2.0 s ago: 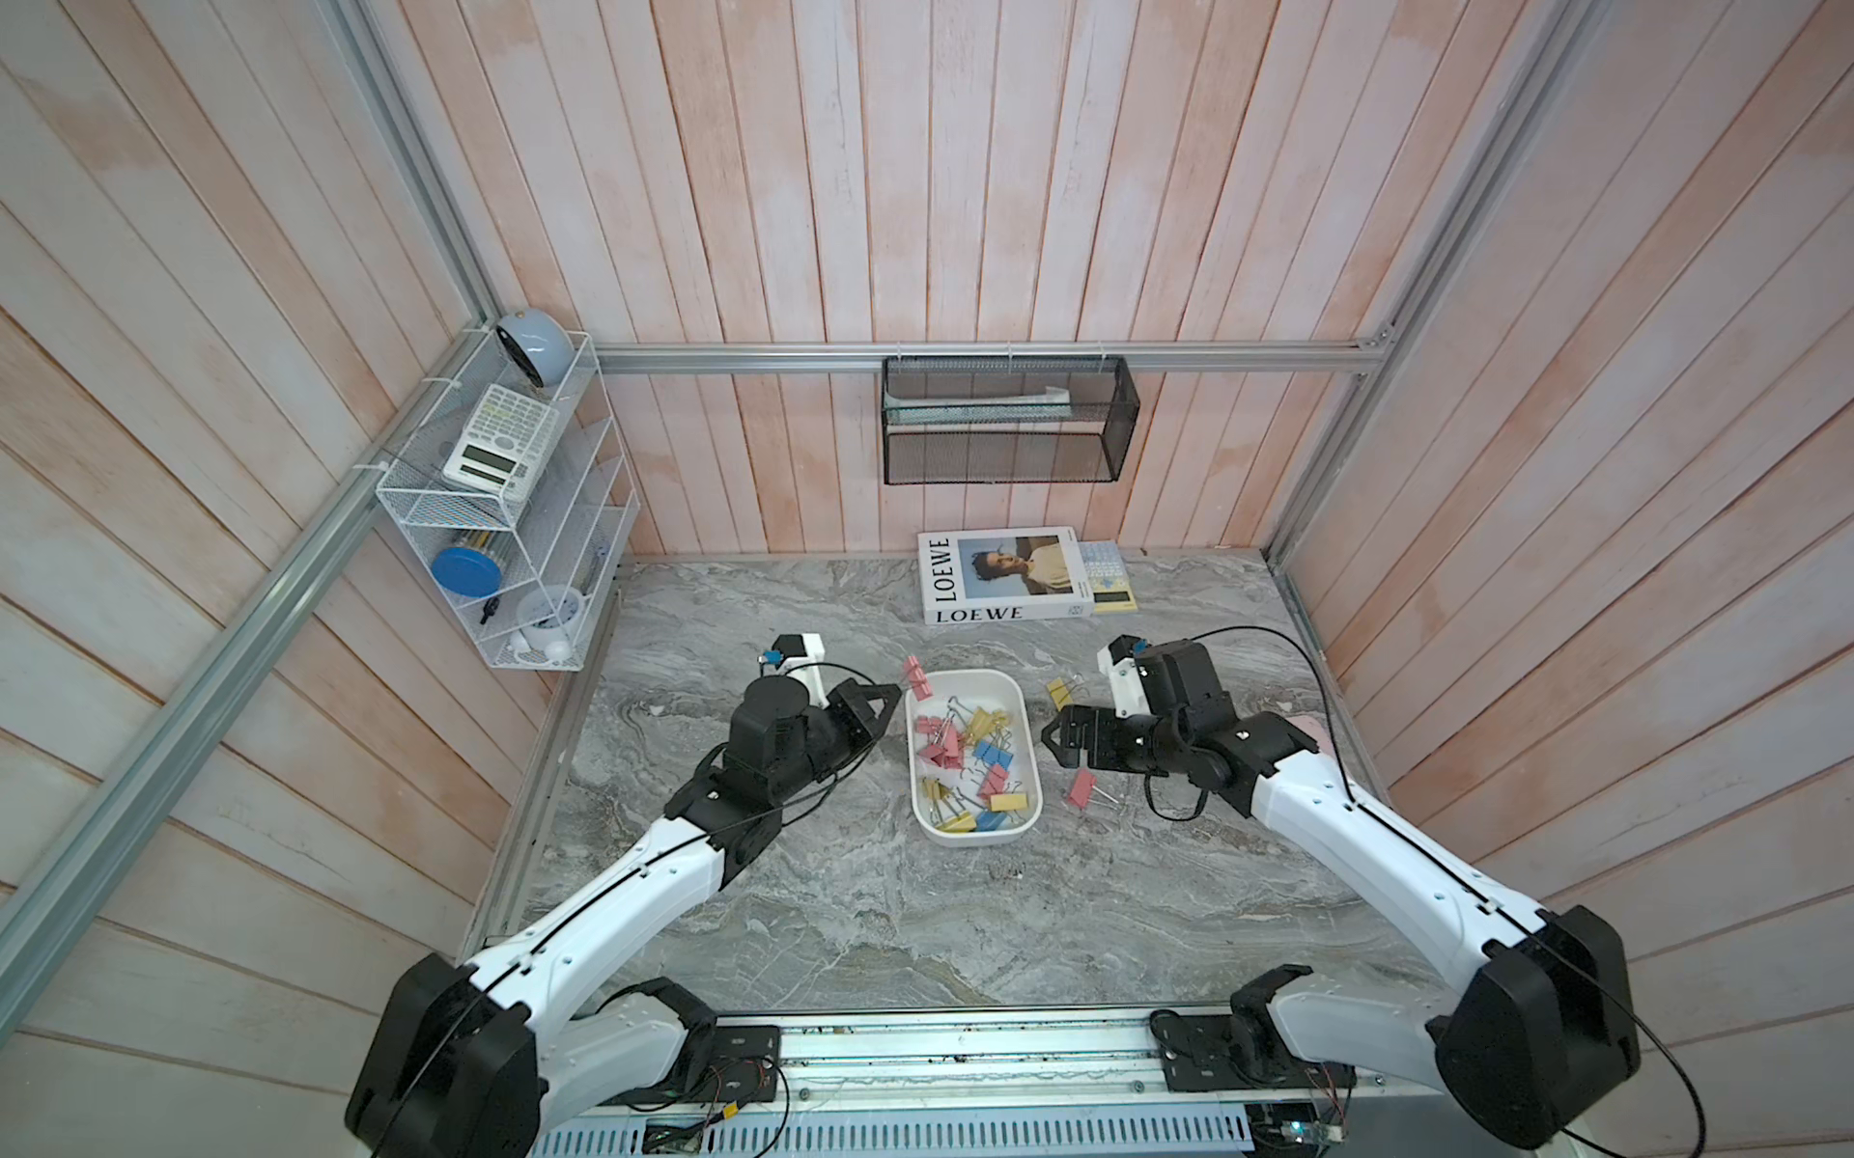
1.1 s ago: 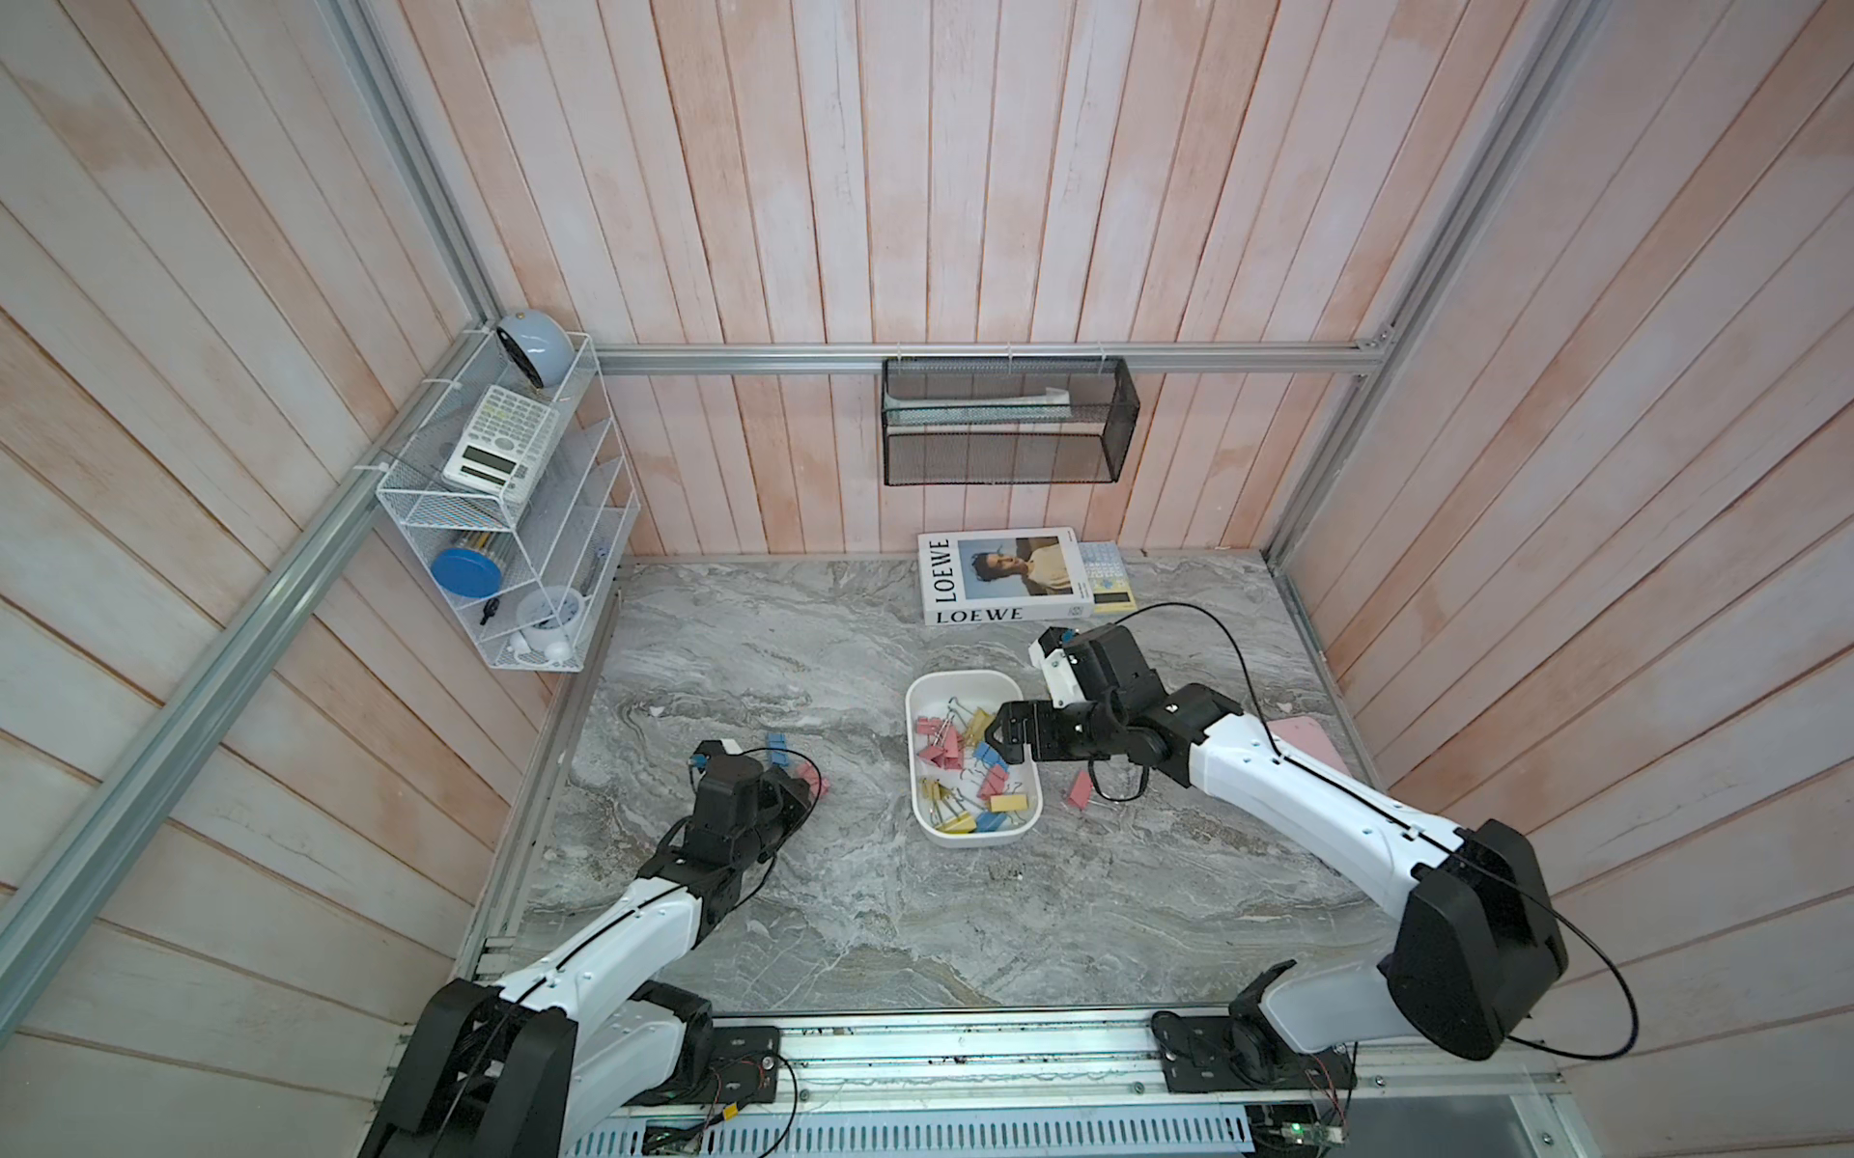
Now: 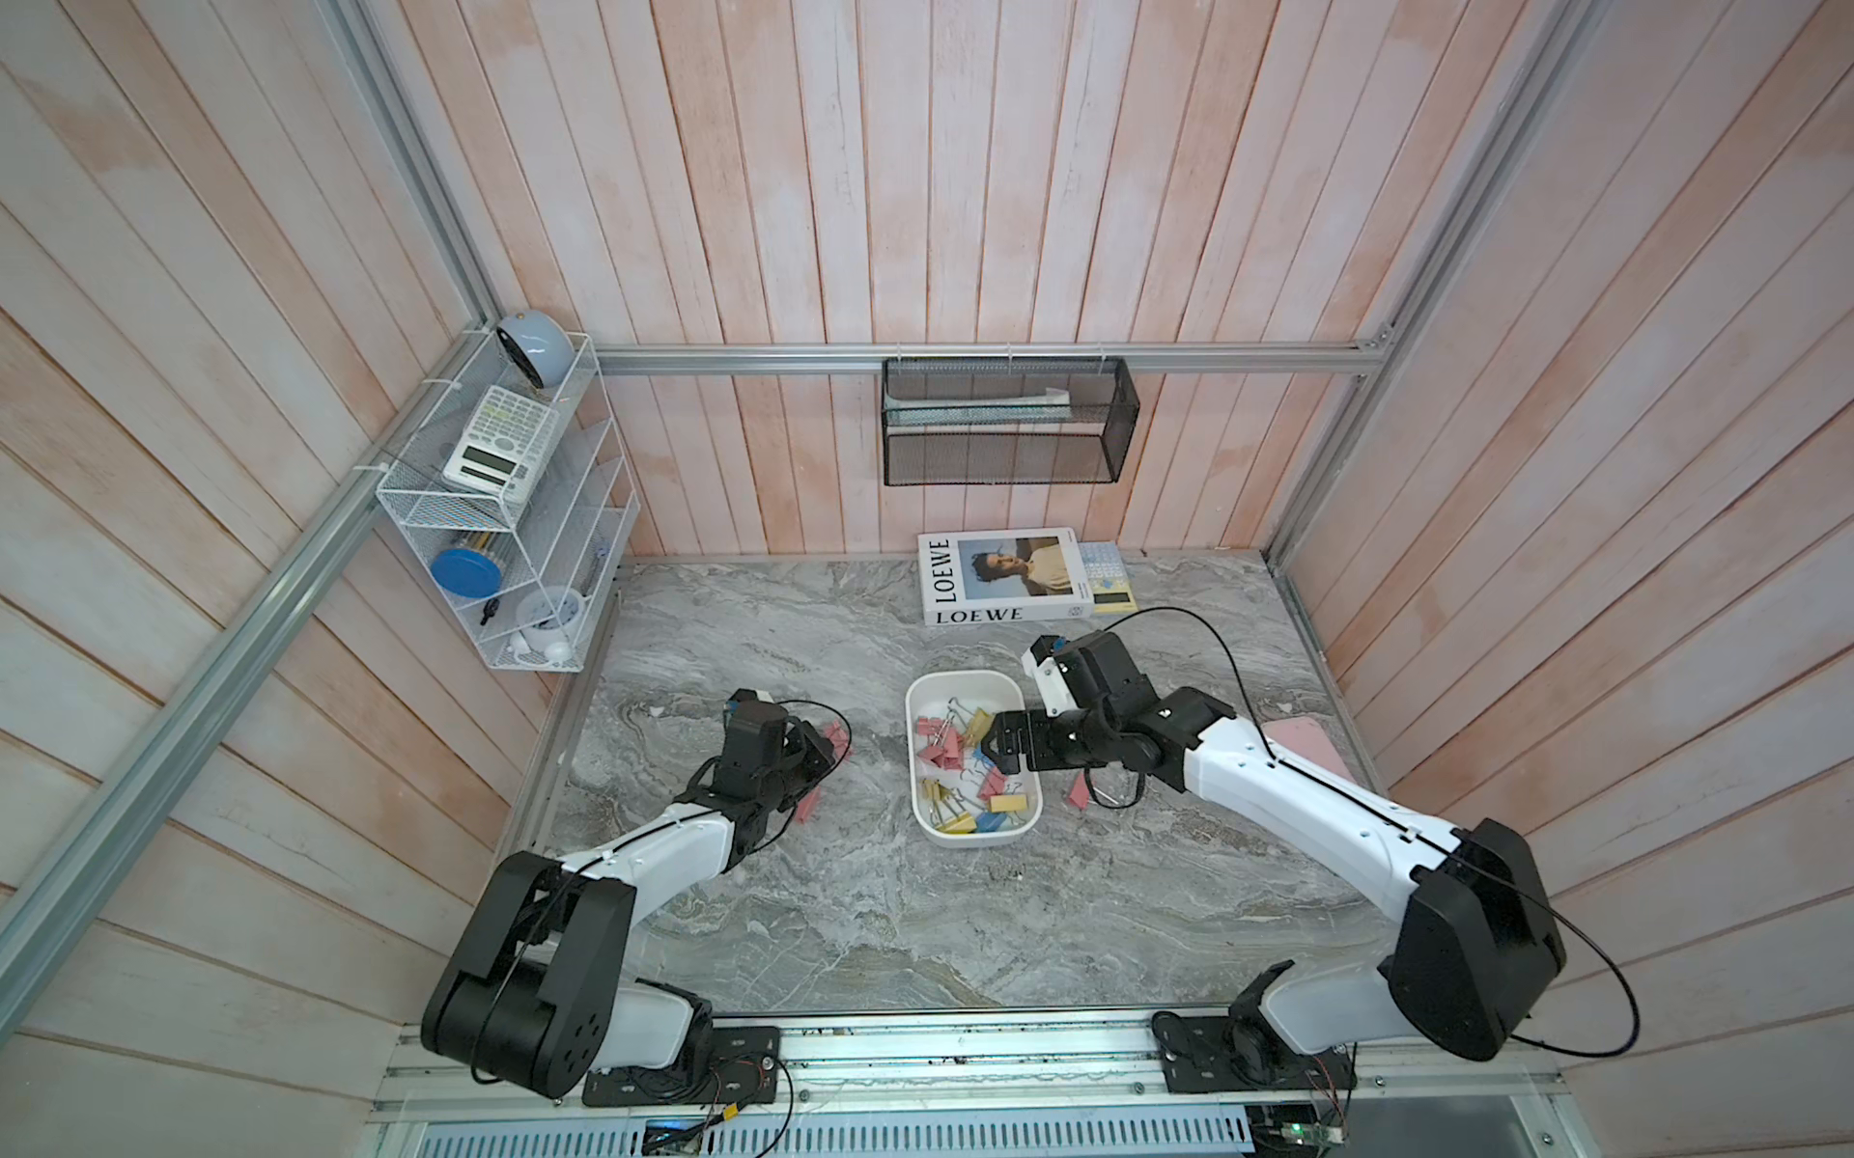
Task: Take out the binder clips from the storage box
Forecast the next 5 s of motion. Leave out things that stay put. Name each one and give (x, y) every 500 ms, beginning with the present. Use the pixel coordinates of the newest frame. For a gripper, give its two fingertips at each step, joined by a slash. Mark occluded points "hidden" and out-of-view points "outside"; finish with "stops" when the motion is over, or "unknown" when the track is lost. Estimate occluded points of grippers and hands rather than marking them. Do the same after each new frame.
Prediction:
robot's left gripper: (829, 746)/(830, 744) (827, 753)/(842, 737) (795, 745)/(840, 707) (787, 746)/(833, 707) (786, 746)/(832, 707) (786, 745)/(832, 706) (788, 740)/(834, 701) (818, 729)/(865, 693) (885, 734)/(938, 710) (952, 766)/(990, 767) (983, 776)/(1014, 792)
robot's right gripper: (982, 746)/(1043, 742) (949, 764)/(1010, 752) (959, 772)/(997, 763) (966, 779)/(996, 765) (977, 777)/(993, 768) (997, 756)/(1000, 755) (1040, 700)/(1042, 699) (1171, 736)/(1174, 736) (1159, 756)/(1180, 753) (1123, 732)/(1195, 732) (1121, 735)/(1196, 736)

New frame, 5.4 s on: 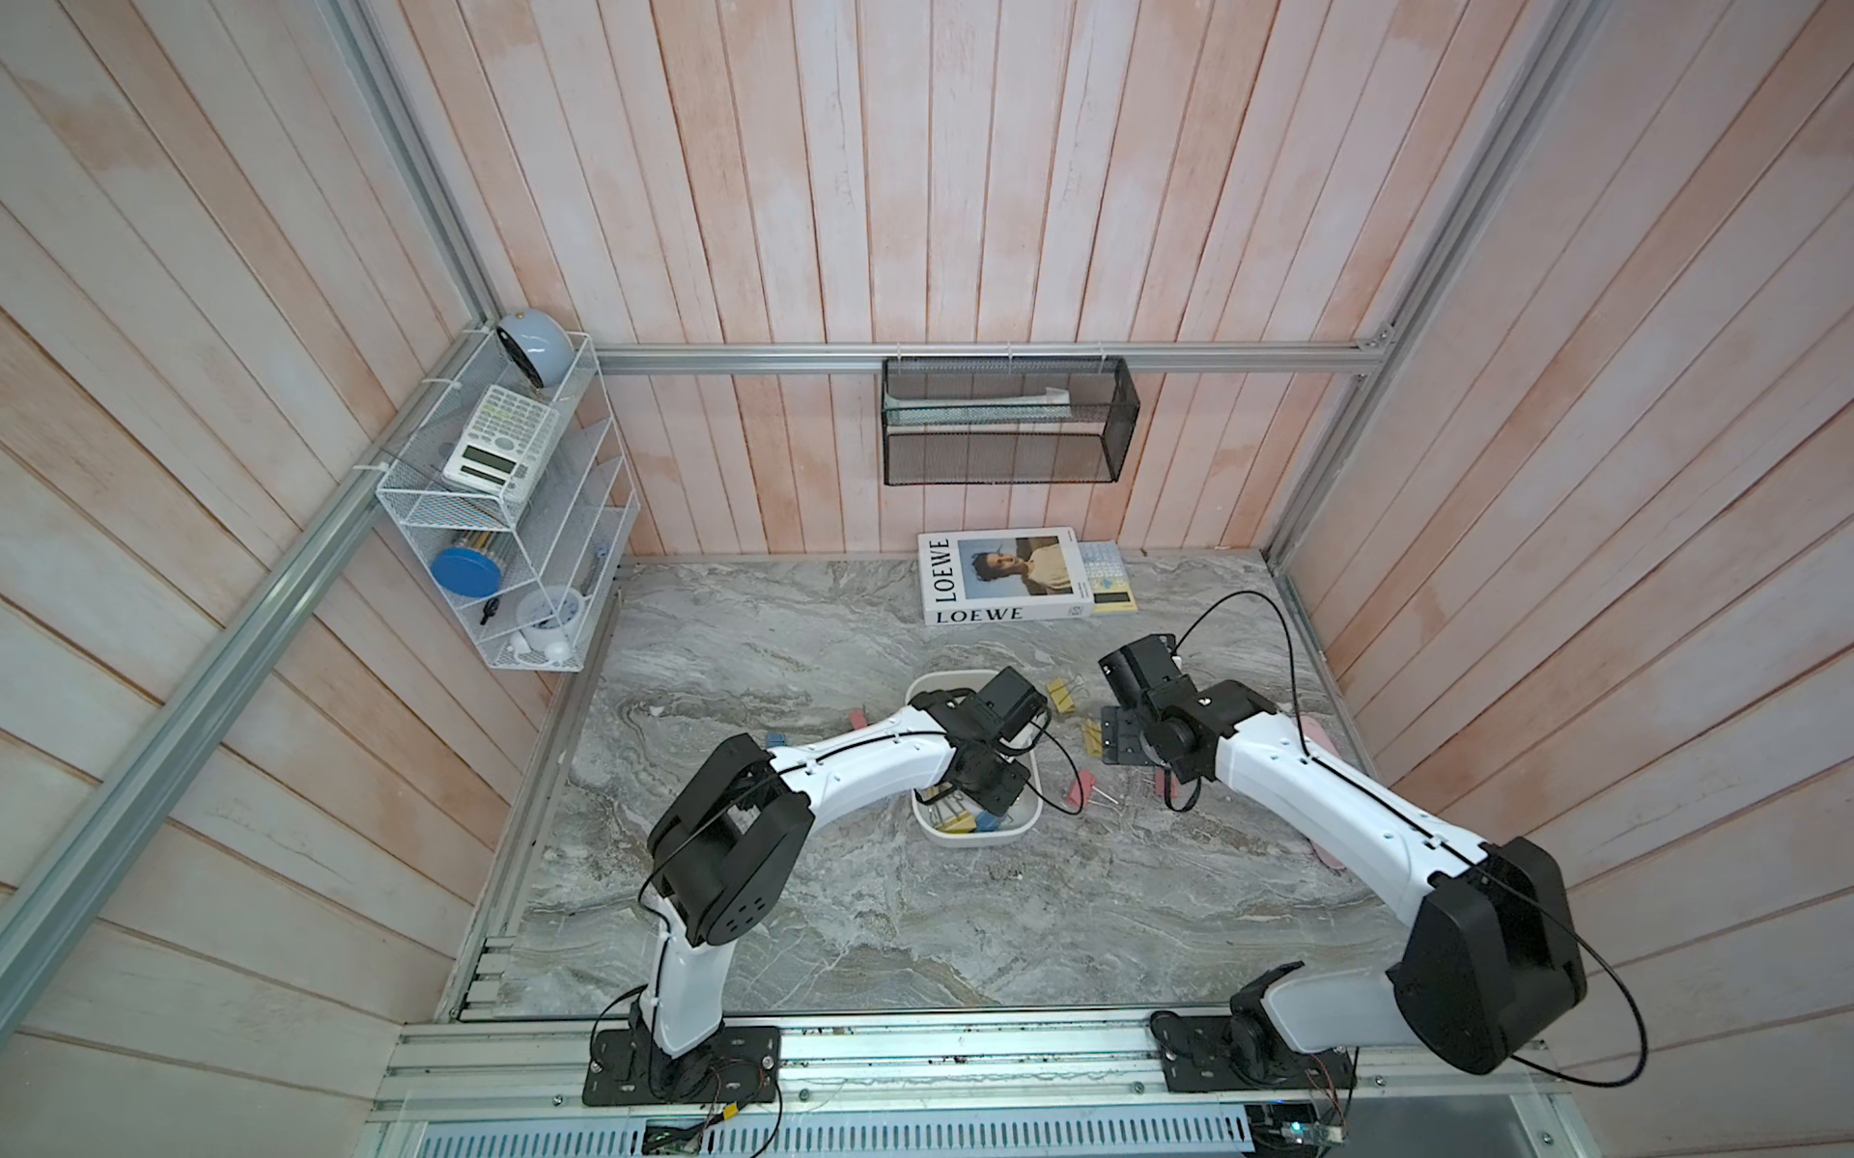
yellow binder clip: hidden (933, 787) (933, 787) (933, 787) (933, 787) hidden hidden hidden hidden hidden (1132, 704)
robot's left gripper: (987, 779)/(1009, 795) (999, 776)/(1001, 778) (941, 721)/(943, 722) (773, 748)/(776, 748) (682, 799)/(685, 798) (675, 820)/(705, 810) (675, 794)/(719, 771) (680, 795)/(743, 763) (703, 772)/(768, 742) (748, 740)/(821, 716) (779, 730)/(855, 712)
robot's right gripper: (1123, 736)/(1198, 737) (1119, 738)/(1198, 740) (1090, 731)/(1166, 731) (1055, 730)/(1128, 724) (1021, 728)/(1092, 716) (939, 782)/(999, 756) (930, 800)/(965, 784) (927, 784)/(940, 777) (941, 762)/(947, 759) (1072, 690)/(1079, 691) (1139, 686)/(1145, 690)

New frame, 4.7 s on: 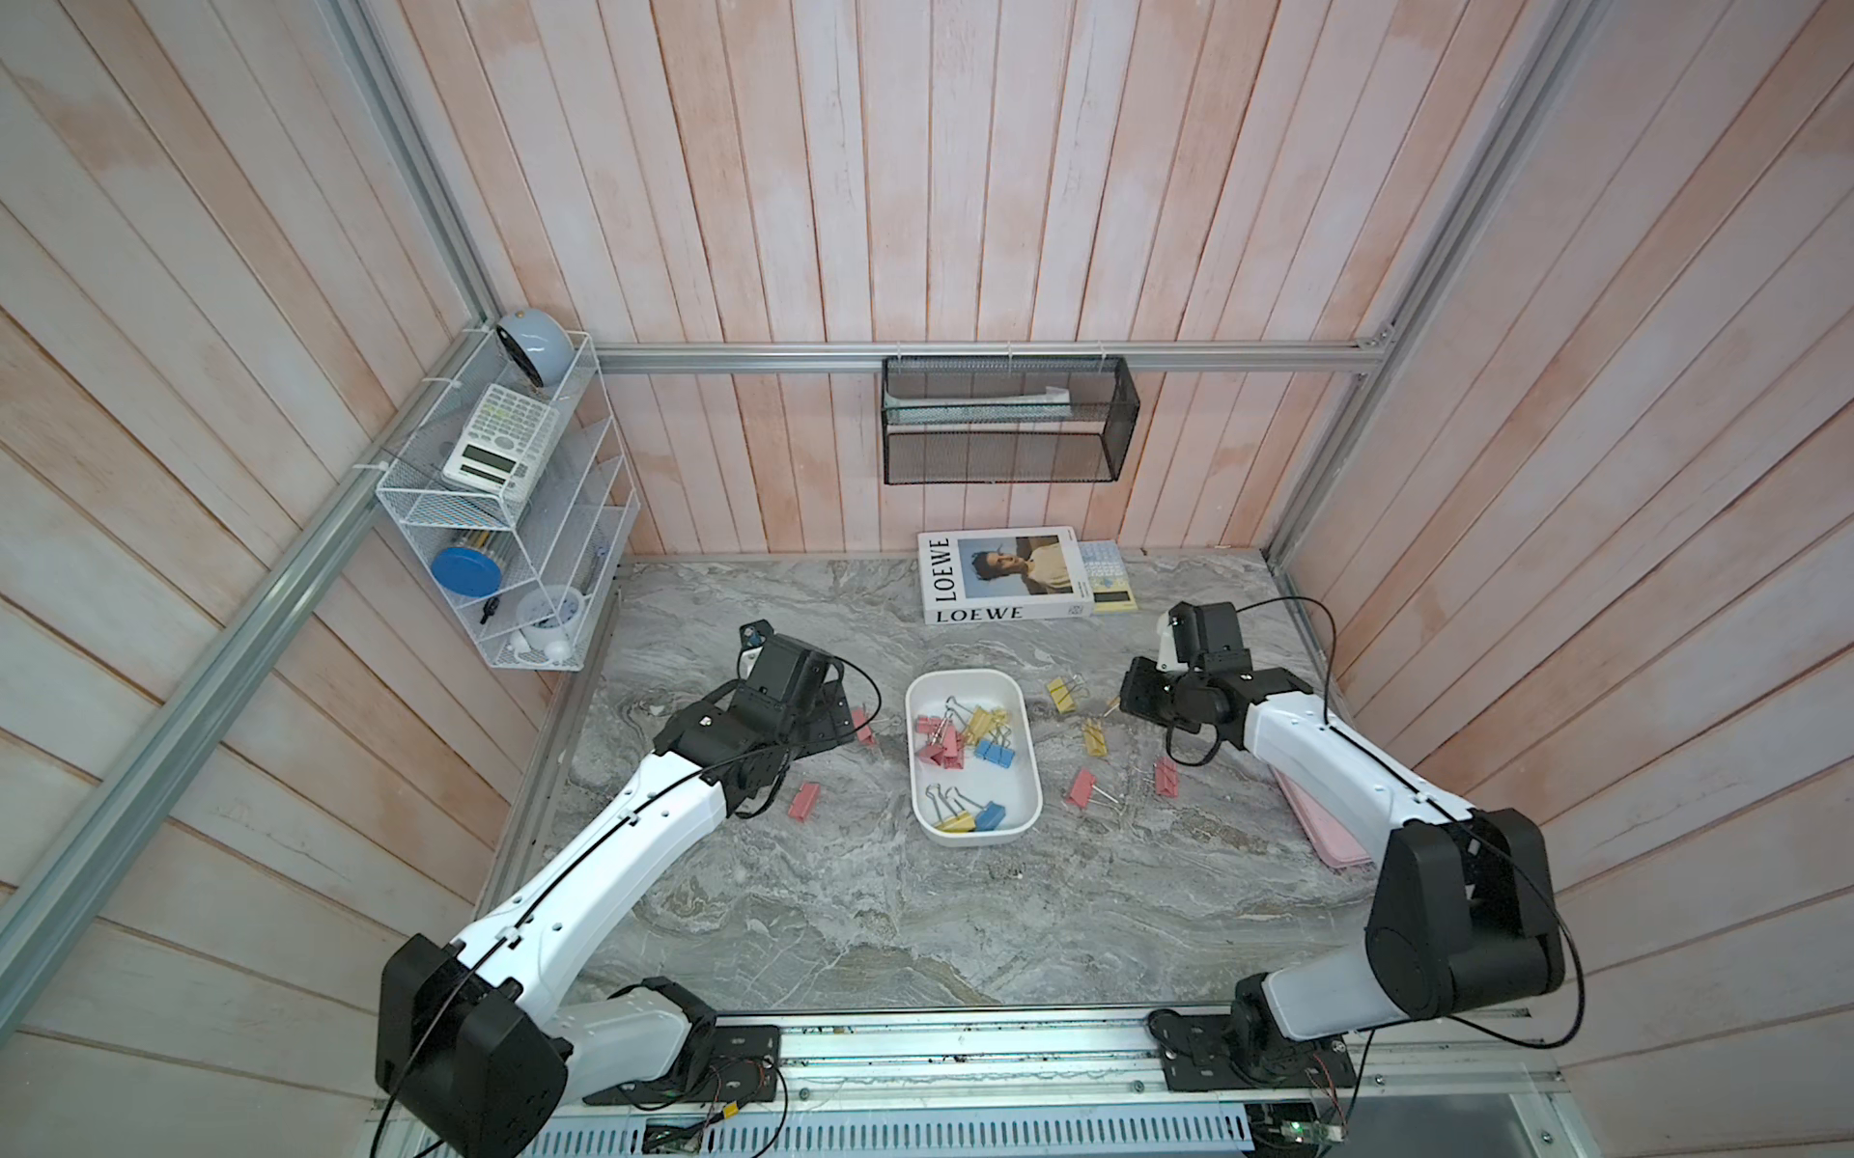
pink binder clip: (944, 756) (944, 756) (944, 756) (944, 756) (944, 756) (945, 756) (947, 756) hidden hidden hidden (846, 862)
robot's left gripper: (763, 731)/(836, 709) (792, 722)/(869, 707) (811, 711)/(888, 701) (890, 710)/(949, 714) (943, 713)/(969, 718) (943, 711)/(962, 717) (940, 719)/(942, 720) (940, 681)/(943, 682) (854, 739)/(858, 740) (841, 796)/(844, 797) (842, 811)/(876, 814)
robot's right gripper: (1121, 693)/(1128, 696) (1135, 692)/(1139, 696) (1142, 701)/(1167, 722) (1135, 664)/(1193, 696) (1112, 696)/(1175, 721) (1115, 706)/(1179, 730) (1114, 707)/(1179, 732) (1093, 712)/(1157, 732) (1069, 698)/(1133, 714) (1042, 698)/(1105, 708) (1030, 702)/(1095, 710)

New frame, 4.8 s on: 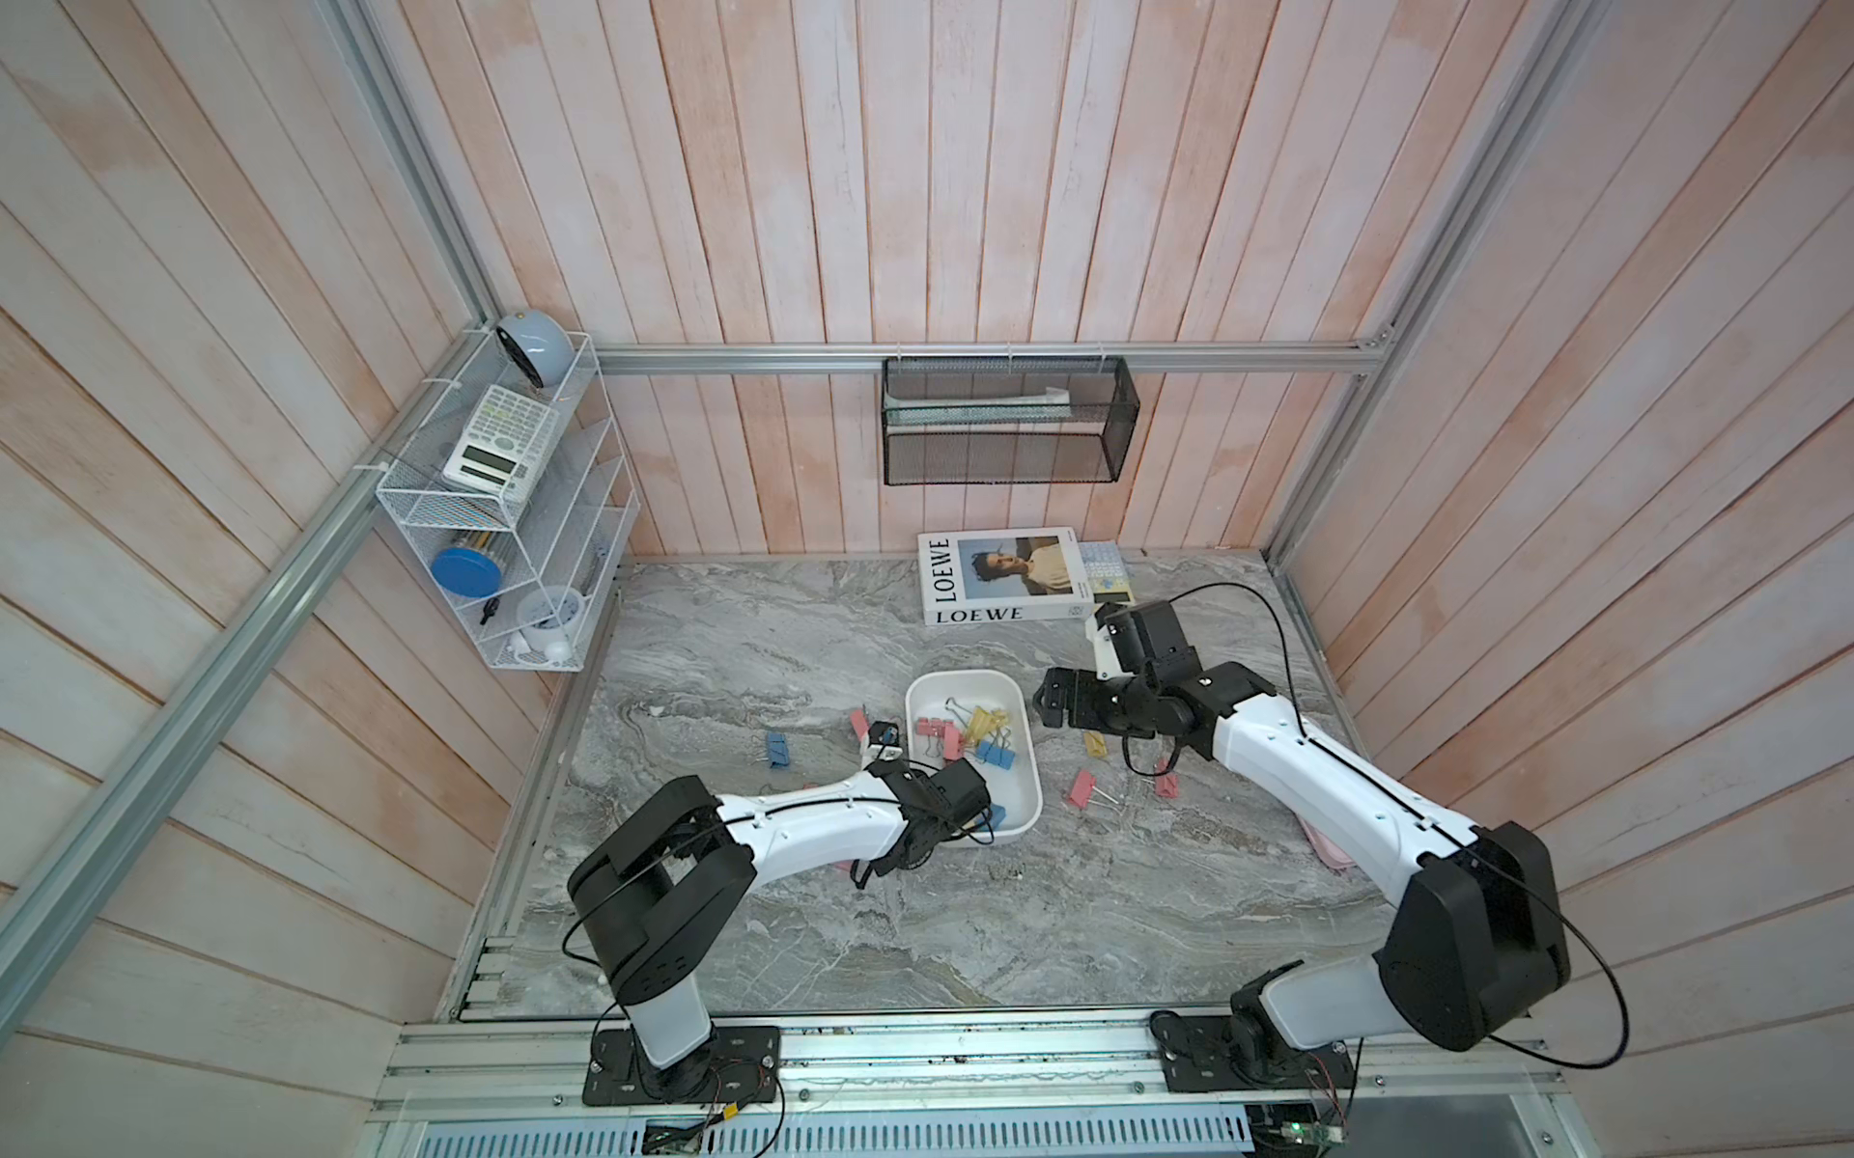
pink binder clip: (950, 735) hidden (950, 735) (950, 735) (950, 735) (950, 735) (943, 745) (941, 747) (943, 747) (949, 747) (1048, 707)
robot's left gripper: (837, 813)/(865, 816) (836, 780)/(883, 778) (749, 737)/(827, 711) (740, 736)/(818, 710) (738, 743)/(817, 718) (736, 746)/(815, 721) (733, 746)/(813, 721) (732, 747)/(812, 721) (732, 747)/(811, 721) (732, 746)/(812, 721) (754, 734)/(831, 711)
robot's right gripper: (1034, 701)/(1098, 710) (1002, 697)/(1065, 701) (955, 723)/(993, 720) (962, 738)/(975, 739) (959, 740)/(974, 741) (962, 738)/(981, 738) (948, 740)/(963, 740) (942, 734)/(955, 734) (930, 729)/(956, 728) (956, 738)/(958, 738) (1054, 693)/(1056, 694)

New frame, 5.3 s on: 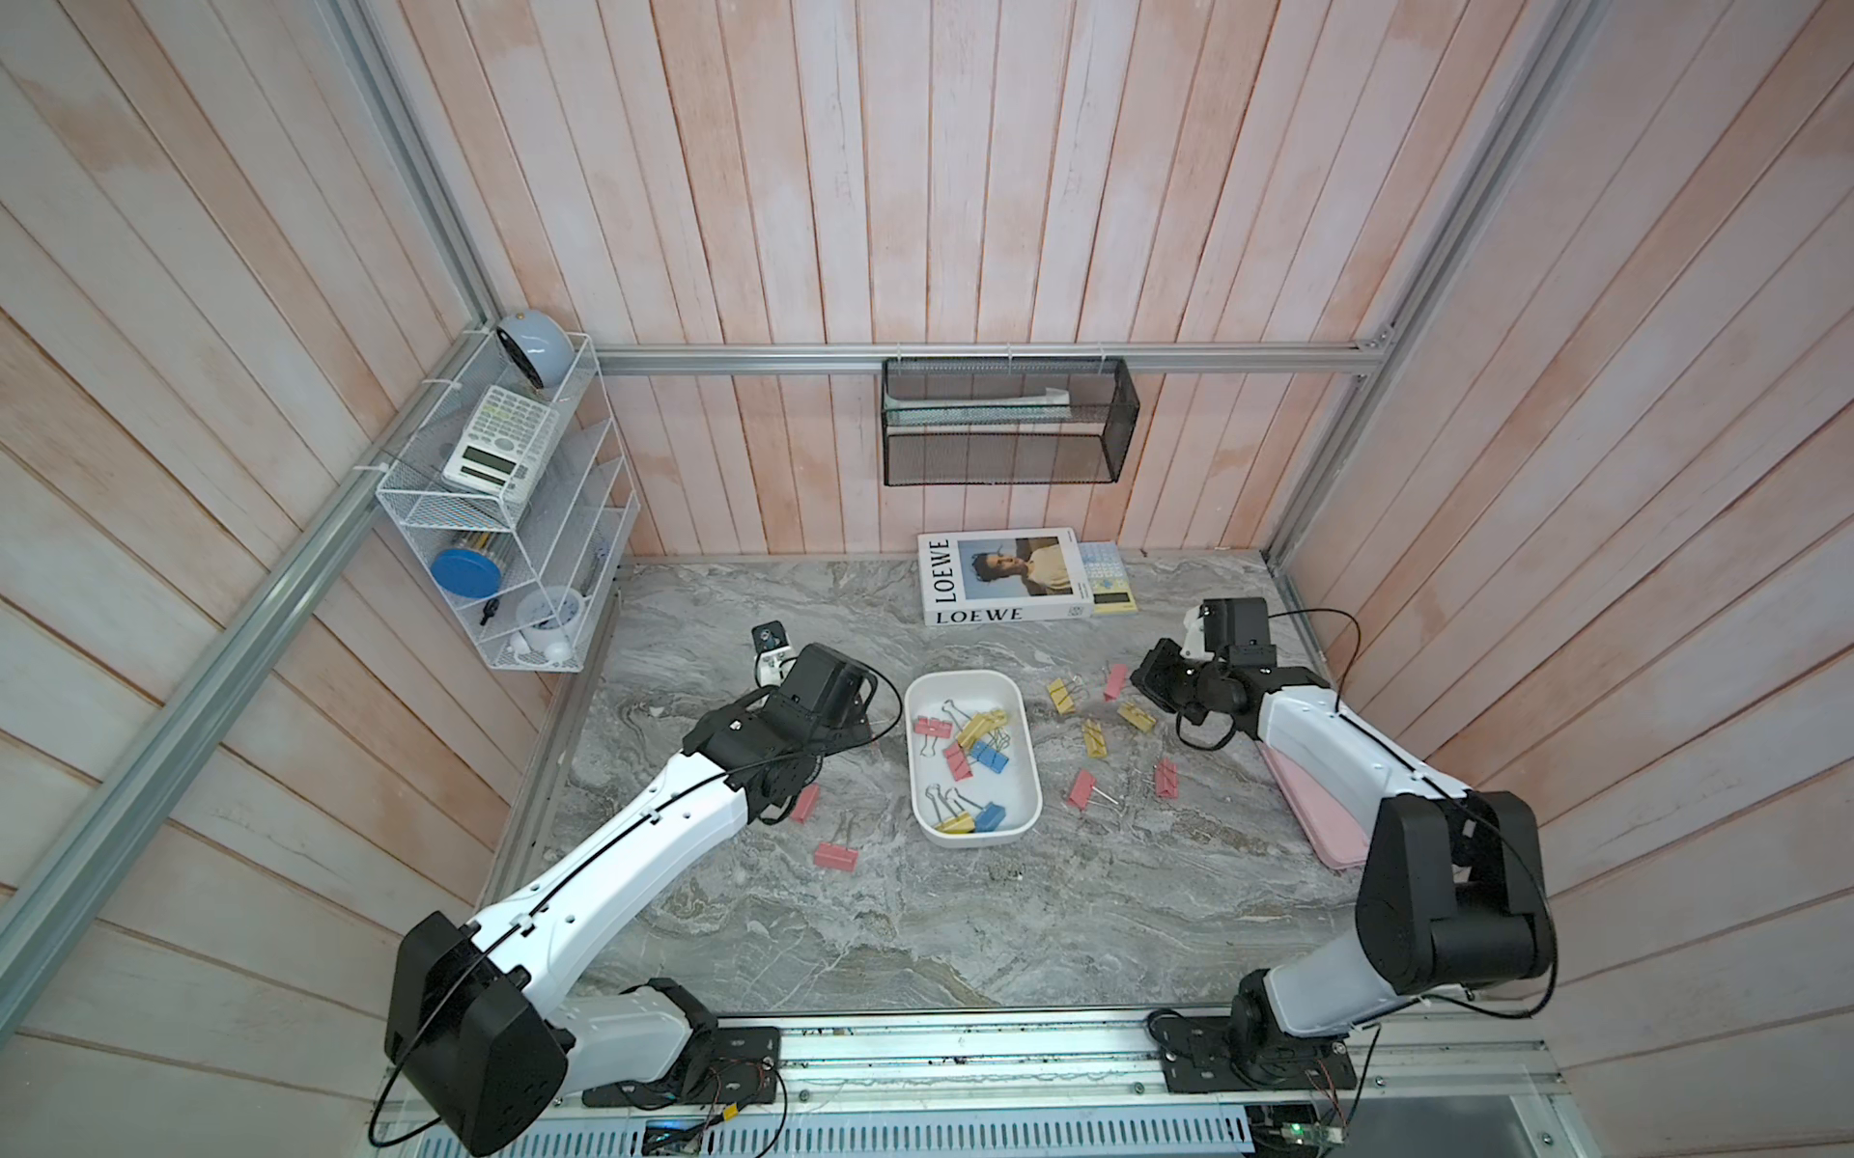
pink binder clip: (959, 764) (959, 764) (959, 764) (959, 764) (959, 764) (957, 764) (950, 764) (933, 764) hidden hidden (834, 693)
robot's left gripper: (767, 726)/(844, 702) (786, 711)/(860, 685) (831, 711)/(897, 694) (914, 707)/(960, 705) (957, 723)/(991, 726) (962, 739)/(991, 743) (960, 737)/(964, 737) (921, 738)/(924, 738) (831, 728)/(834, 727) (803, 696)/(805, 695) (819, 684)/(821, 682)
robot's right gripper: (1132, 675)/(1134, 677) (1142, 660)/(1143, 662) (1138, 662)/(1157, 685) (1163, 650)/(1212, 693) (1182, 670)/(1237, 714) (1180, 678)/(1234, 722) (1176, 678)/(1230, 722) (1124, 677)/(1181, 713) (1068, 658)/(1127, 684) (1034, 663)/(1095, 682) (1017, 676)/(1081, 690)

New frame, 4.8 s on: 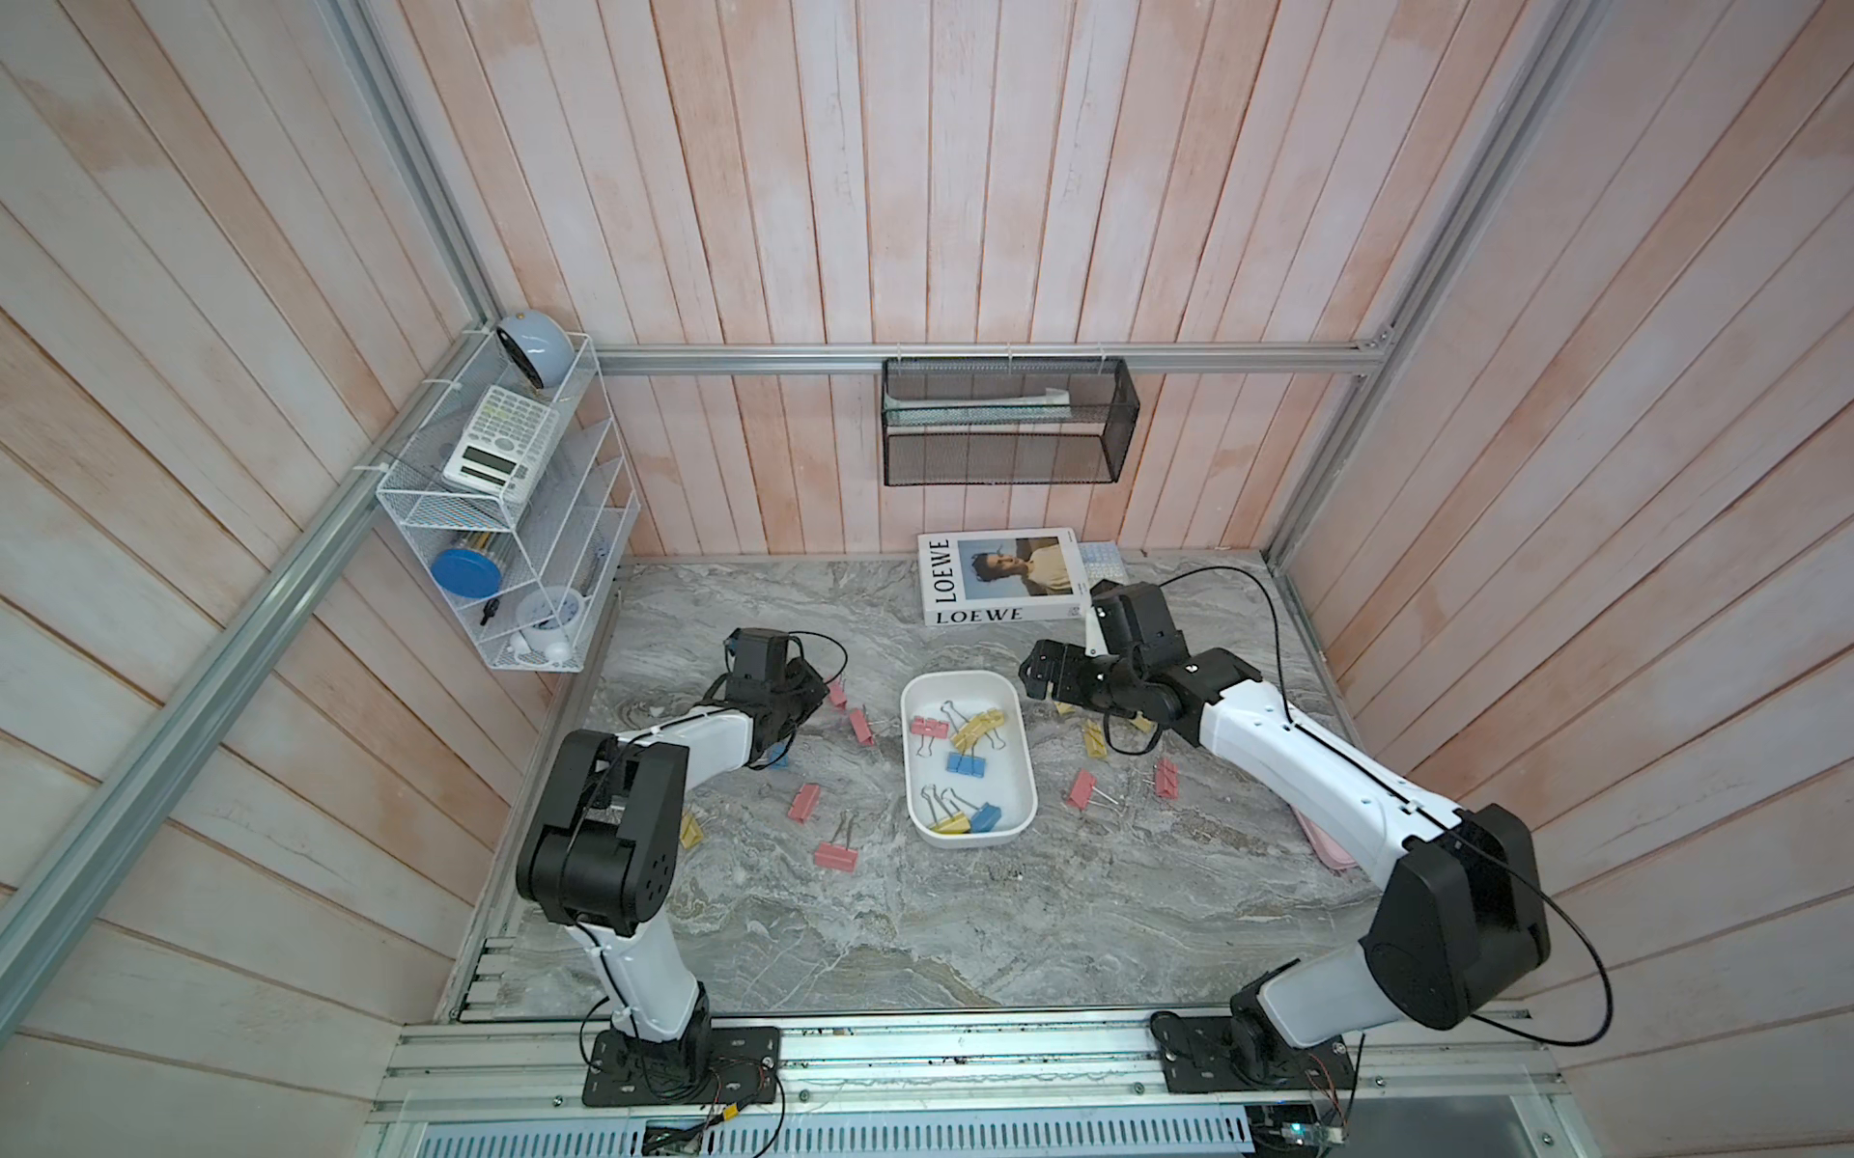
pink binder clip: (930, 727) (930, 727) (930, 727) (930, 727) hidden hidden hidden hidden hidden hidden (1118, 871)
robot's left gripper: (816, 687)/(817, 685) (802, 697)/(814, 686) (767, 718)/(804, 687) (744, 700)/(795, 656) (736, 704)/(790, 659) (736, 701)/(789, 656) (730, 694)/(783, 647) (730, 716)/(788, 670) (745, 715)/(804, 675) (779, 728)/(836, 694) (878, 739)/(922, 728)
robot's right gripper: (1020, 670)/(1083, 685) (1003, 672)/(1067, 684) (938, 690)/(1003, 683) (926, 735)/(957, 718) (916, 732)/(933, 718) (932, 729)/(934, 727) (965, 707)/(967, 706) (1049, 746)/(1051, 745) (1131, 862)/(1133, 861) (1108, 881)/(1141, 877) (1092, 795)/(1172, 796)

